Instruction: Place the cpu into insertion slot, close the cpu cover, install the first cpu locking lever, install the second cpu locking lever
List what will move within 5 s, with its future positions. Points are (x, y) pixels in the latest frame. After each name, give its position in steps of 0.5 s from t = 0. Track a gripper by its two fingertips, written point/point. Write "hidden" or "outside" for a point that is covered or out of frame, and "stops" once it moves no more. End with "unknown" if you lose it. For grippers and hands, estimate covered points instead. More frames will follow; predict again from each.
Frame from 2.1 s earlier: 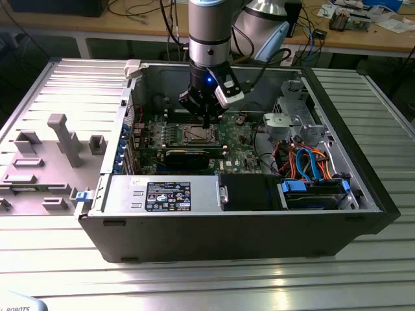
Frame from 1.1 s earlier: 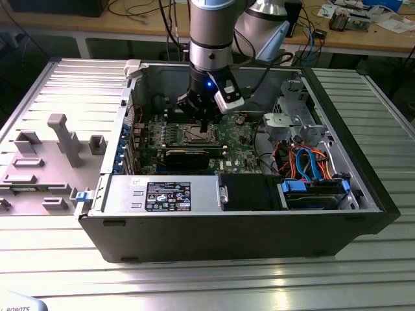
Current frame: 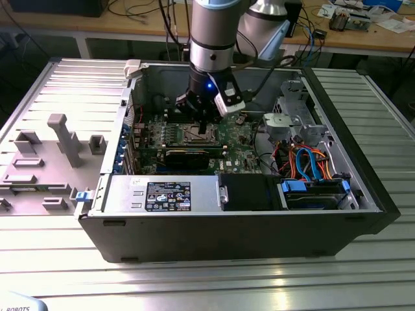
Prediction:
gripper: (203, 131)/(202, 131) (194, 136)/(194, 136) (188, 137)/(187, 137) (187, 136)/(187, 136) (187, 137)/(187, 137) (187, 138)/(187, 138) (187, 139)/(187, 139) (186, 140)/(186, 140) (185, 141)/(184, 141) stops

